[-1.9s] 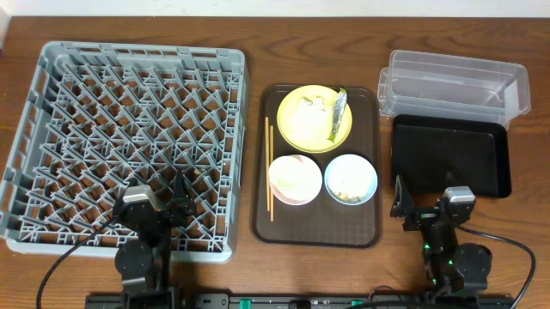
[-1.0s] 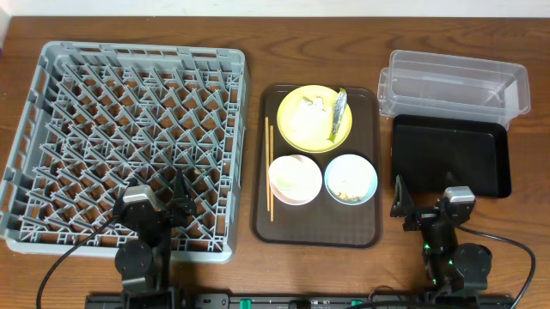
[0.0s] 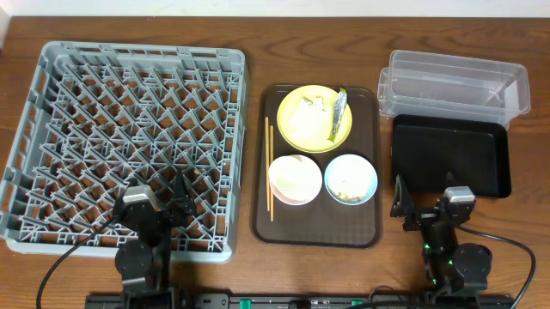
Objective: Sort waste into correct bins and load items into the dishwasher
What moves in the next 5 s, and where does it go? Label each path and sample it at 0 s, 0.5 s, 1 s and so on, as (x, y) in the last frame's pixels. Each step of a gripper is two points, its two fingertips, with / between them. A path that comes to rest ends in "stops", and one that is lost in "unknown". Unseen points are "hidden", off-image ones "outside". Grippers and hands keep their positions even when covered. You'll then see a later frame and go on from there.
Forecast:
robot's right gripper: (400, 177)/(445, 175) (400, 177)/(445, 175) (400, 177)/(445, 175) (400, 177)/(445, 175) (400, 177)/(445, 175) (400, 177)/(445, 175) (400, 177)/(445, 175) (400, 177)/(445, 175) (400, 177)/(445, 175) (401, 176)/(446, 174) (402, 165)/(447, 165)

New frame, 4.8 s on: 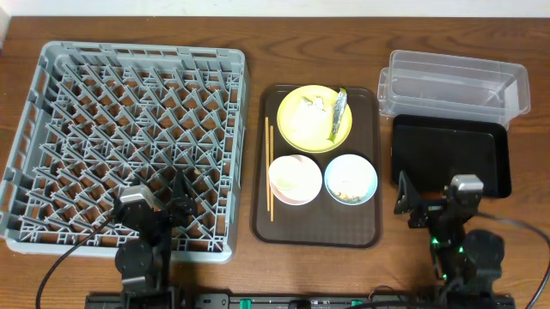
yellow-green snack wrapper: (339, 114) (339, 114) (339, 114) (339, 114) hidden (332, 114) (332, 114) hidden hidden (486, 60) (460, 74)
robot's right gripper: (403, 172)/(448, 171) (399, 148)/(444, 149) (369, 106)/(409, 99) (322, 115)/(349, 112) (330, 127)/(342, 128) (368, 91)/(368, 91) (328, 100)/(352, 103) (318, 123)/(340, 125) (332, 123)/(332, 123) (440, 73)/(440, 73) (454, 65)/(468, 82)

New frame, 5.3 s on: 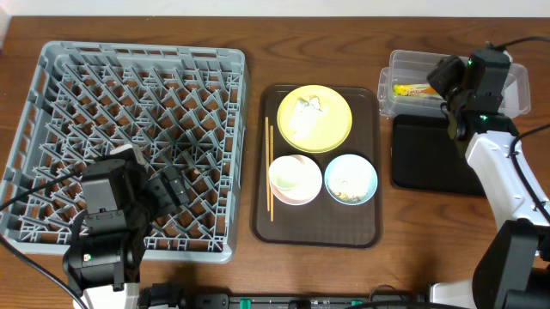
crumpled white napkin: (307, 115) (307, 115) (307, 115) (307, 115) (307, 114) (326, 108) (417, 90) (438, 91) hidden (443, 87) (443, 87)
robot's right gripper: (440, 60)/(456, 76) (331, 87)/(367, 86) (306, 102)/(346, 92) (294, 85)/(330, 76) (291, 118)/(316, 115) (328, 94)/(330, 94) (439, 67)/(447, 70) (437, 74)/(466, 89) (398, 115)/(427, 121) (344, 171)/(372, 162) (325, 202)/(350, 190)

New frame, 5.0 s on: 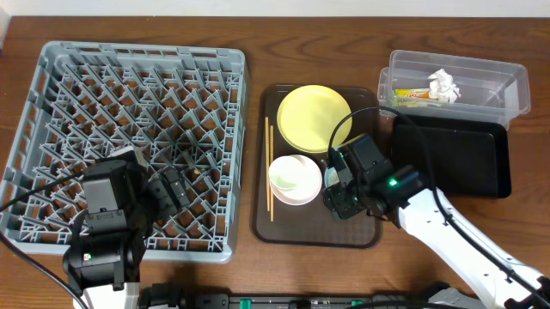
robot's right gripper: (325, 202)/(350, 190) (321, 198)/(340, 189) (329, 204)/(338, 199) (335, 197)/(335, 197) (330, 191)/(334, 190) (321, 196)/(342, 188) (317, 196)/(338, 188) (323, 200)/(338, 195) (322, 199)/(336, 195) (322, 195)/(332, 192) (329, 195)/(329, 195)

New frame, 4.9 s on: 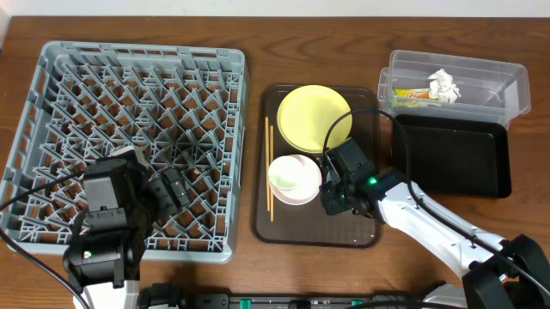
light blue bowl: hidden (356, 185) (376, 147) (413, 136) (418, 137) (431, 130) (457, 131) (480, 134) (483, 137) (477, 138) (451, 140)
rice and food scraps: hidden hidden (376, 151) (419, 142) (426, 153) (434, 158) (439, 155) (447, 156) stops
robot's right gripper: (328, 197)/(330, 196) (332, 191)/(332, 191) (355, 142)/(355, 142) (407, 125)/(407, 125) (422, 125)/(422, 125) (443, 120)/(443, 120) (472, 121)/(472, 121) (498, 128)/(498, 128) (502, 126)/(502, 126) (506, 123)/(506, 123) (496, 130)/(496, 130)

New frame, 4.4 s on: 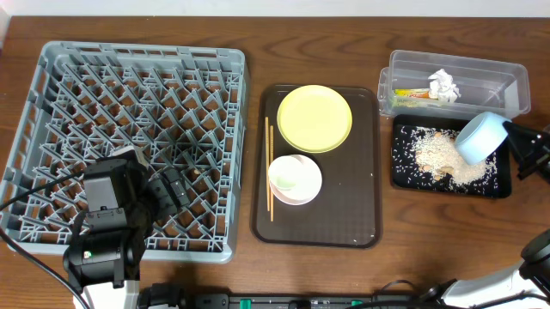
light blue bowl: (482, 137) (456, 139) (431, 142) (400, 134) (321, 100) (312, 108) (304, 102) (308, 104) stops
white cup: (288, 174) (288, 174) (288, 174) (288, 174) (288, 174) (288, 174) (288, 174) (288, 174) (295, 169) (305, 147) (296, 134)
robot's left gripper: (142, 185)/(183, 173) (142, 185)/(183, 173) (142, 185)/(183, 173) (142, 185)/(183, 173) (142, 185)/(183, 173) (142, 185)/(183, 173) (142, 185)/(183, 173) (142, 185)/(183, 173) (142, 185)/(183, 173) (154, 177)/(193, 166) (224, 130)/(238, 131)
robot's right gripper: (505, 123)/(505, 123) (504, 124)/(504, 124) (456, 139)/(456, 139) (396, 130)/(396, 130) (311, 120)/(311, 120) (299, 125)/(306, 119) (304, 136)/(322, 121) (296, 167)/(306, 161) (302, 177)/(302, 177) (340, 127)/(340, 127) (303, 129)/(303, 129)

